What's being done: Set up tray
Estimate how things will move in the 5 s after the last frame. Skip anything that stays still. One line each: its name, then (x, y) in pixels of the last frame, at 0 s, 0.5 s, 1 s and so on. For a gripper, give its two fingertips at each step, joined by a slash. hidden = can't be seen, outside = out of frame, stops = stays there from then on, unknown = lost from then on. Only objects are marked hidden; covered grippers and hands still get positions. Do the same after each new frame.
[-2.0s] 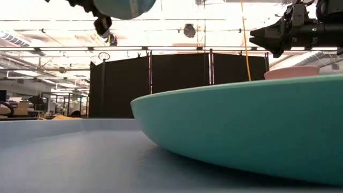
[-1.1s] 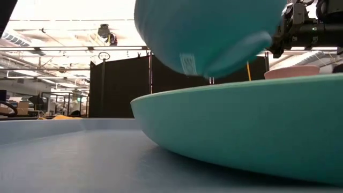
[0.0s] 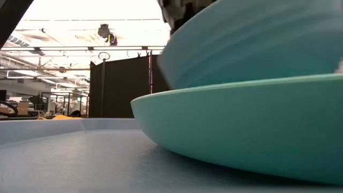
blue ribbed bowl: (256, 56) (263, 55) (269, 59) (268, 49) (261, 23) (278, 47) (289, 60) (291, 62) (294, 64) stops
robot's left gripper: (220, 77)/(221, 77) (226, 82)/(226, 82) (229, 79)/(230, 77) (246, 24)/(247, 21) (240, 29)/(240, 28) (251, 66)/(251, 64) (258, 59)/(259, 57) (260, 61)/(263, 50) (231, 25)/(234, 12) (150, 28)/(151, 23) (114, 43)/(115, 34)

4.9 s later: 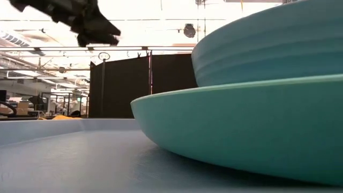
yellow folded napkin: (47, 120) (47, 120) (47, 120) (47, 120) (47, 120) (47, 120) (47, 120) (47, 120) (45, 119) (37, 116) (46, 99)
robot's left gripper: (120, 41)/(121, 33) (97, 77)/(98, 68) (70, 88)/(66, 81) (50, 109)/(44, 106) (52, 119)/(48, 120) (59, 103)/(58, 104) (60, 112)/(59, 115) (42, 129)/(39, 135) (37, 128)/(37, 132) (29, 121)/(29, 121) (62, 72)/(62, 72)
robot's right gripper: (248, 39)/(248, 45) (246, 43)/(246, 49) (244, 49)/(244, 54) (244, 49)/(244, 54) (244, 49)/(244, 54) (244, 48)/(244, 53) (244, 48)/(244, 53) (244, 46)/(244, 52) stops

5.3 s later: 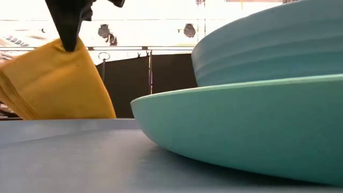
blue ribbed bowl: (295, 64) (295, 64) (295, 64) (295, 64) (295, 64) (295, 65) (296, 65) (295, 65) (295, 66) (287, 64) (287, 64)
yellow folded napkin: (56, 87) (58, 65) (60, 74) (61, 104) (61, 140) (63, 147) (64, 147) (65, 145) (65, 143) stops
green plate: (279, 125) (279, 125) (279, 125) (279, 125) (279, 125) (279, 125) (280, 125) (279, 125) (277, 125) (268, 123) (268, 123)
robot's left gripper: (68, 52)/(68, 52) (76, 18)/(76, 17) (61, 23)/(60, 22) (4, 17)/outside (80, 50)/(53, 13) (97, 109)/(85, 106) (98, 148)/(97, 148) (95, 149)/(95, 149) (78, 149)/(77, 150) (134, 56)/(134, 55) (151, 55)/(151, 55)
robot's right gripper: (244, 43)/(244, 49) (244, 44)/(244, 49) (244, 43)/(244, 49) (244, 42)/(244, 48) (244, 42)/(244, 48) (247, 37)/(244, 44) (247, 37)/(244, 44) (247, 37)/(244, 44) (247, 37)/(244, 44) (241, 50)/(241, 56) (246, 92)/(251, 92)

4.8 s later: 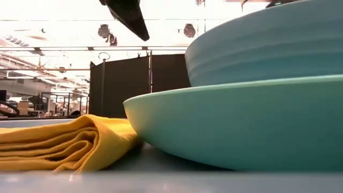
metal fork: hidden hidden hidden hidden hidden hidden hidden hidden (184, 76) (172, 73) (168, 67)
robot's left gripper: (149, 40)/(149, 40) (149, 66)/(150, 65) (139, 46)/(139, 45) (138, 49)/(138, 48) (138, 49)/(138, 48) (138, 49)/(138, 48) (138, 50)/(138, 49) (138, 49)/(139, 48) (138, 50)/(139, 49) (143, 50)/(144, 49) (149, 52)/(151, 51)
robot's right gripper: (239, 76)/(243, 77) (250, 103)/(256, 103) (255, 122)/(261, 122) (250, 122)/(256, 122) (249, 123)/(256, 123) (251, 129)/(255, 129) (243, 122)/(243, 122) (215, 92)/(215, 92) (188, 80)/(188, 80) (169, 79)/(169, 79) (167, 71)/(167, 71)

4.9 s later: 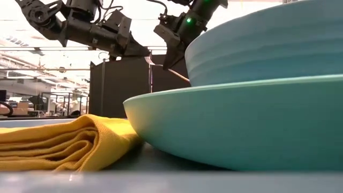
metal fork: (168, 69) (167, 59) (163, 55) (161, 54) (161, 54) (160, 53) (149, 52) (122, 50) (95, 47) (71, 52) (50, 68)
robot's left gripper: (150, 53)/(150, 52) (146, 52)/(151, 47) (147, 44)/(151, 38) (146, 34)/(149, 29) (148, 36)/(149, 33) (148, 37)/(149, 34) (148, 33)/(148, 33) (146, 38)/(146, 38) (129, 35)/(129, 35) (101, 30)/(101, 30) (89, 45)/(89, 45)
robot's right gripper: (166, 74)/(166, 74) (166, 64)/(166, 64) (161, 59)/(161, 59) (157, 56)/(157, 56) (156, 54)/(156, 54) (155, 52)/(155, 52) (155, 52)/(155, 52) (157, 60)/(160, 59) (170, 59)/(172, 58) (172, 49)/(174, 49) (171, 48)/(173, 47)

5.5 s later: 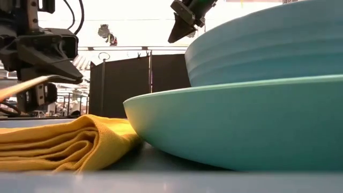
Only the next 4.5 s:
blue ribbed bowl: (287, 64) (287, 64) (287, 64) (287, 64) (287, 64) (287, 64) (282, 65) (275, 66) stops
yellow folded napkin: (63, 143) (62, 143) (62, 143) (62, 143) (62, 143) (62, 143) (62, 140) (62, 136) stops
metal fork: (29, 85) (28, 99) (29, 113) (39, 122) (44, 127) (46, 128) (48, 127) (53, 126) stops
green plate: (268, 123) (268, 123) (268, 123) (268, 123) (268, 123) (268, 123) (263, 122) (256, 120) stops
robot's left gripper: (81, 77)/(81, 77) (82, 89)/(82, 89) (78, 114)/(79, 108) (87, 116)/(88, 97) (91, 107)/(89, 84) (84, 121)/(84, 101) (81, 133)/(82, 117) (83, 113)/(84, 95) (76, 109)/(79, 98) (99, 69)/(103, 61)
robot's right gripper: (170, 47)/(172, 47) (170, 47)/(172, 46) (170, 47)/(172, 46) (170, 47)/(172, 46) (170, 47)/(172, 46) (170, 47)/(172, 46) (170, 47)/(172, 46) (169, 47)/(171, 47) (162, 65)/(164, 66) (149, 93)/(151, 94)

